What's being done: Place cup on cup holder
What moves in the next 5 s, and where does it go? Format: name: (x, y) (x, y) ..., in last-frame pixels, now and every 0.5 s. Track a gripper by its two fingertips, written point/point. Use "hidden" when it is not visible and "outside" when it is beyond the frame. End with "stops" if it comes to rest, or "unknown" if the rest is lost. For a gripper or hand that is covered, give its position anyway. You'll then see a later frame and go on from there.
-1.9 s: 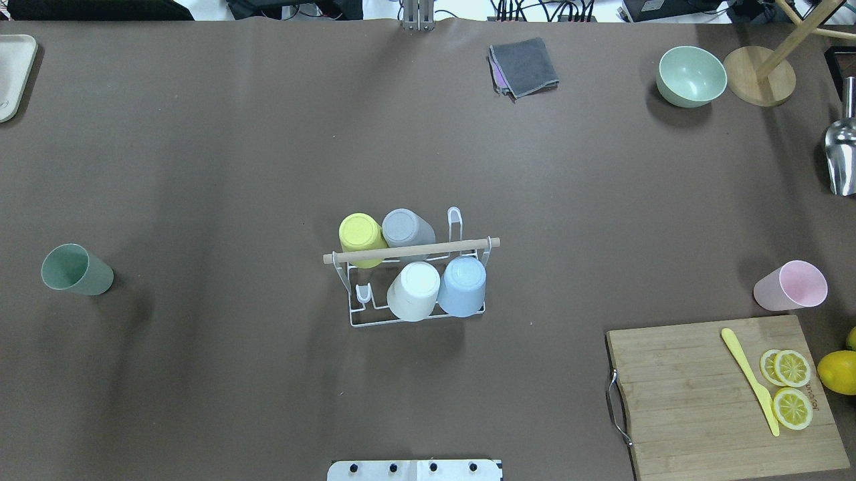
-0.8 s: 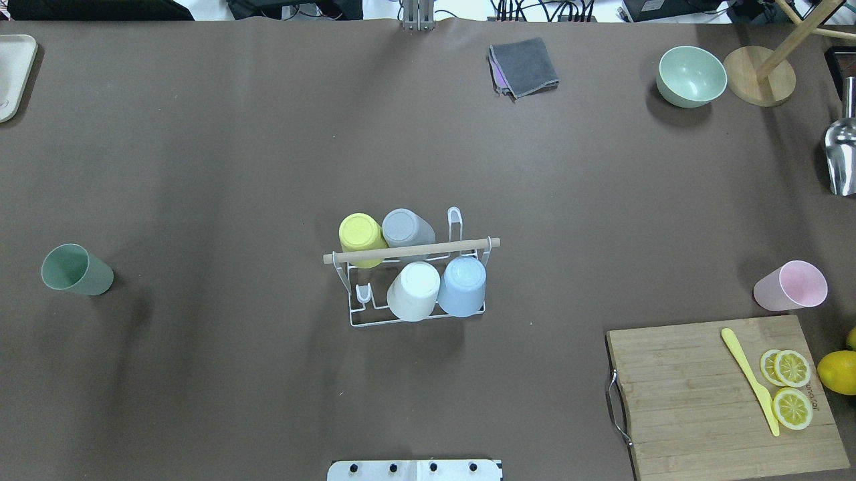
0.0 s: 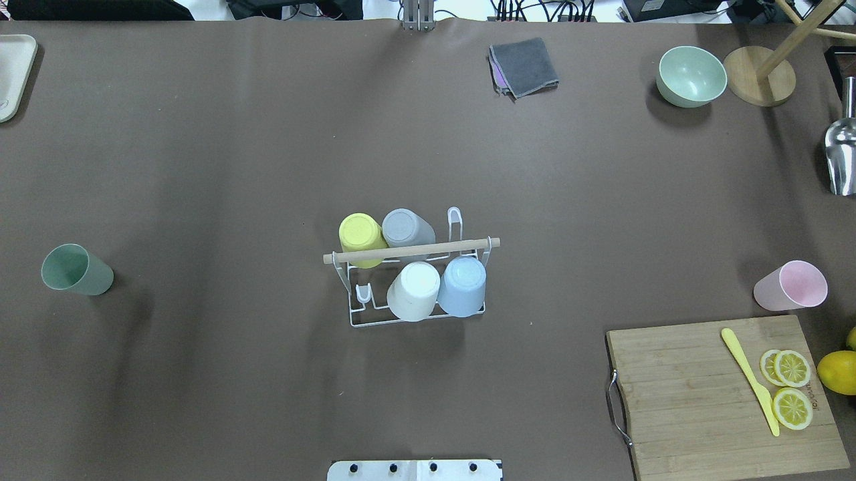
robot's left gripper: outside outside outside outside outside/(19, 154) (18, 161)/(70, 168) (52, 193)/(101, 198) (66, 226)/(115, 230) (76, 262)/(124, 265) (68, 271)/(115, 275) (66, 273)/(113, 277)
robot's right gripper: outside outside (823, 189)/outside (781, 185)/(832, 196) (752, 206)/(805, 212) (754, 223)/(805, 224) (757, 250)/(806, 247) (763, 267)/(812, 262) (763, 274)/(812, 271) (759, 280)/(807, 276) (753, 281)/(800, 277)

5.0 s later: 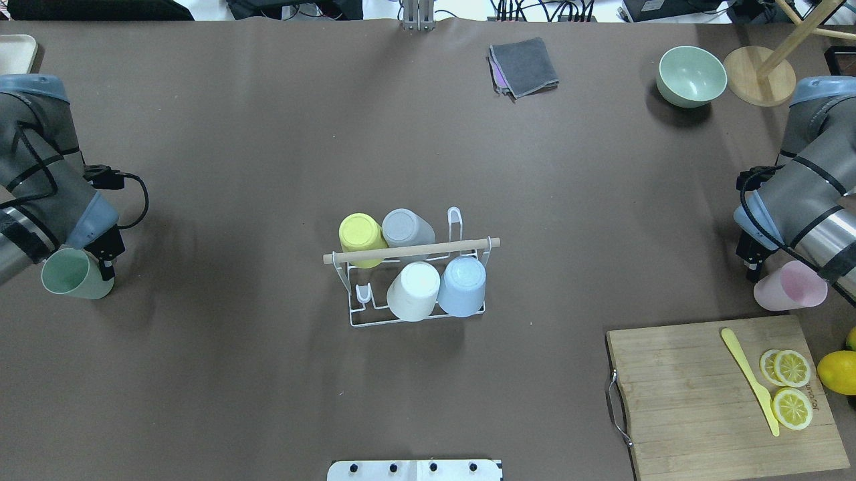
green cup: (76, 273) (76, 273) (74, 273) (74, 274) (74, 276) (73, 281) (72, 284) (68, 282) (56, 271) (24, 238) (3, 216)
pink cup: (792, 286) (792, 286) (792, 286) (792, 287) (794, 283) (796, 271) (796, 254) (788, 239) (774, 229) (752, 220) (733, 208)
robot's left gripper: (66, 273)/(113, 277) (70, 276)/(116, 279) (70, 281)/(115, 284) (70, 281)/(116, 284) (71, 285)/(117, 287) (70, 291)/(116, 293) (71, 293)/(113, 295) (72, 296)/(108, 297) (63, 289)/(101, 289) (22, 246)/(61, 251) outside/(28, 223)
robot's right gripper: (753, 281)/(800, 277) (756, 291)/(803, 286) (759, 296)/(805, 292) (760, 300)/(801, 296) (761, 302)/(797, 299) (763, 289)/(798, 286) (763, 264)/(797, 262) (756, 245)/(787, 246) (742, 235)/(769, 238) (719, 223)/(741, 227) (702, 210)/(719, 216)

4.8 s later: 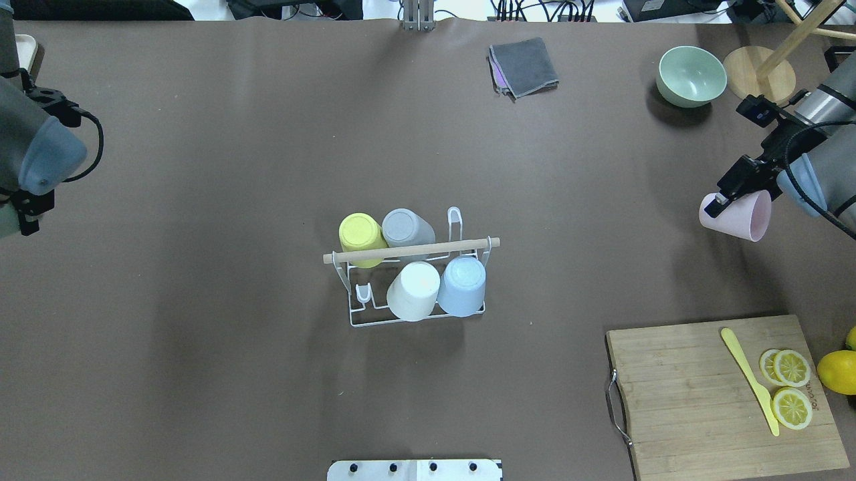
pink cup: (737, 214) (726, 197) (722, 179) (730, 165) (731, 166) (724, 175) (715, 182) (708, 166) (694, 143) (675, 133) (647, 152)
robot's left gripper: outside/(35, 232) outside/(9, 208) outside outside outside outside outside outside outside outside outside
robot's right gripper: (707, 215)/(725, 220) (693, 198)/(705, 206) (697, 172)/(697, 184) (710, 155)/(698, 169) (723, 153)/(698, 163) (718, 169)/(689, 170) (709, 178)/(677, 174) (706, 166)/(671, 156) (692, 142)/(656, 125) (675, 143)/(642, 115) (646, 169)/(617, 133)

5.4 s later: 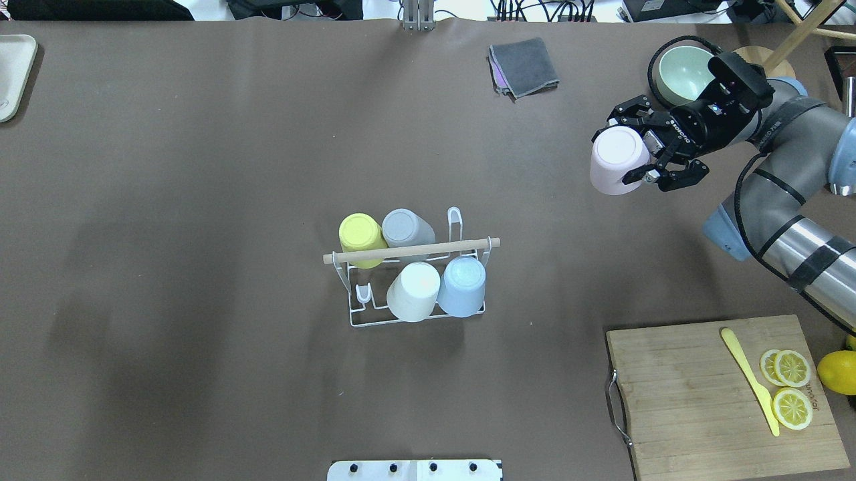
green cup: hidden (3, 257) (27, 247) (36, 247) (37, 248) (37, 249) (39, 251) (41, 253) (49, 250) (80, 230) (122, 199)
pink cup: (621, 160) (581, 153) (546, 148) (507, 170) (486, 185) (465, 200) (454, 209) (452, 219) (452, 228) stops
robot's left gripper: outside outside/(31, 261) (32, 236)/(62, 249) (43, 236)/(72, 249) (44, 237)/(73, 250) (43, 237)/(72, 251) (44, 239)/(73, 252) (46, 242)/(75, 255) (49, 242)/(77, 255) (90, 220)/(116, 235) (138, 189)/(158, 206)
robot's right gripper: (620, 178)/(593, 141) (579, 172)/(555, 135) (545, 165)/(522, 129) (508, 186)/(485, 150) (472, 206)/(448, 170) (457, 219)/(434, 183) (454, 228)/(430, 192) (460, 230)/(431, 186) (468, 222)/(436, 175) (490, 198)/(459, 156) (521, 182)/(489, 150)

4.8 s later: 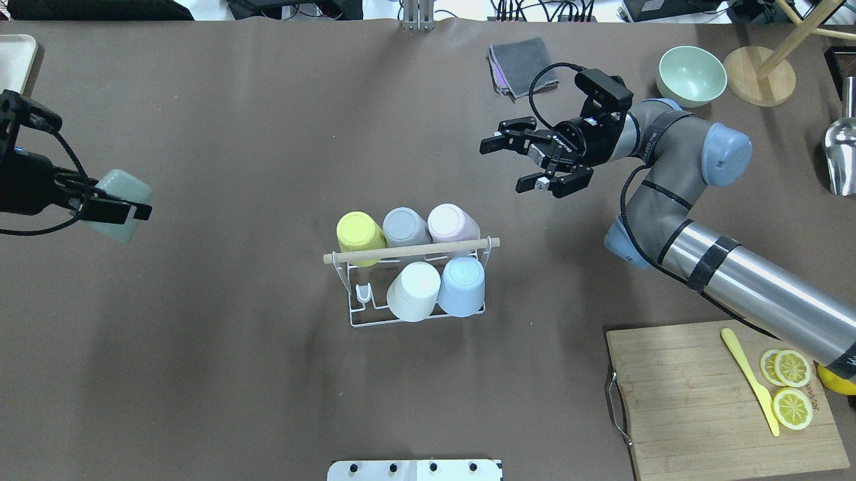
green cup: (118, 206) (135, 182) (174, 140) (249, 151) (299, 207) (320, 268) (325, 285) (334, 286) (348, 282) (358, 277) (362, 274)
robot's left gripper: (129, 196)/(152, 213) (146, 174)/(163, 195) (192, 128)/(204, 157) (260, 111)/(281, 147) (315, 175)/(345, 214) (325, 240)/(359, 278) (323, 257)/(357, 292) (334, 254)/(368, 288) (348, 252)/(382, 286) (357, 250)/(390, 281) (360, 245)/(393, 276)
robot's right gripper: (512, 186)/(480, 150) (542, 158)/(509, 136) (583, 115)/(550, 115) (635, 74)/(603, 102) (639, 87)/(633, 125) (634, 130)/(648, 162) (650, 167)/(682, 193) (700, 197)/(745, 208) (743, 193)/(792, 187) (761, 179)/(805, 163) (777, 192)/(819, 173)

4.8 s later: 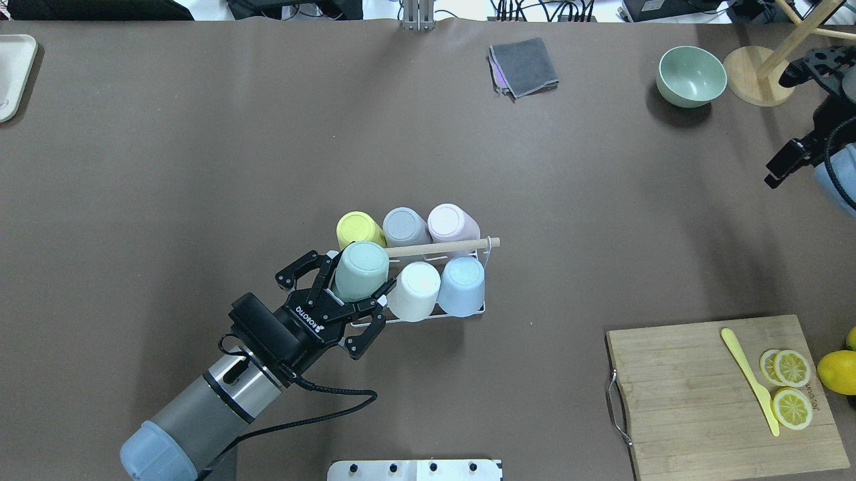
green cup: (361, 274) (363, 275) (364, 278) (363, 296) (363, 305) stops
robot's left gripper: (359, 245)/(392, 276) (361, 246)/(394, 277) (362, 248)/(395, 278) (354, 249)/(394, 286) (347, 238)/(393, 280) (333, 141)/(385, 188) (277, 26)/(322, 71) (180, 47)/(228, 83) (69, 97)/(123, 127) outside/(25, 172) outside
robot's right gripper: (770, 184)/(812, 165) (798, 211)/(842, 193) (855, 232)/outside outside outside outside outside outside outside outside outside

